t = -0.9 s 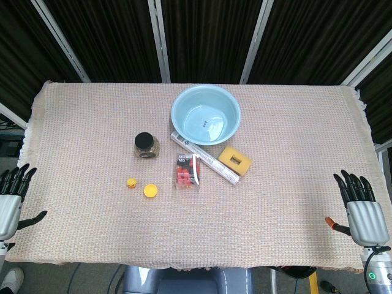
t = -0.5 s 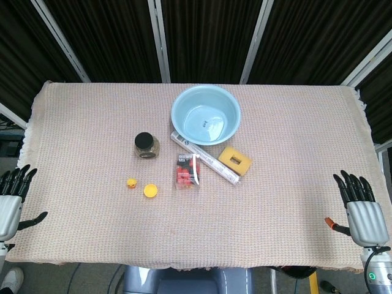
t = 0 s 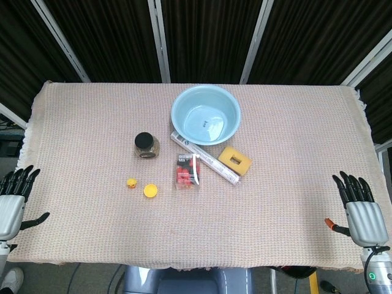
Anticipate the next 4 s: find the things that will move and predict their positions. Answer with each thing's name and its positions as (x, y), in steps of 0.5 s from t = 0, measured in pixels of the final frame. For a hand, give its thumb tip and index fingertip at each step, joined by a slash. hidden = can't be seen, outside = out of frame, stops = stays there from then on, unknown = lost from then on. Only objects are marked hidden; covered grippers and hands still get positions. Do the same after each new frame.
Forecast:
small yellow toy duck: (132, 183) (132, 183) (132, 183) (132, 183) (132, 183) (134, 184) (140, 183) (145, 186) (149, 189)
left robot hand: (49, 213)/(40, 170) (69, 206)/(68, 179) (106, 193)/(105, 176) (123, 189)/(123, 172) (129, 190)/(128, 176) (133, 190)/(133, 178) (138, 190)/(139, 177) (144, 193)/(145, 180) (147, 195)/(149, 180)

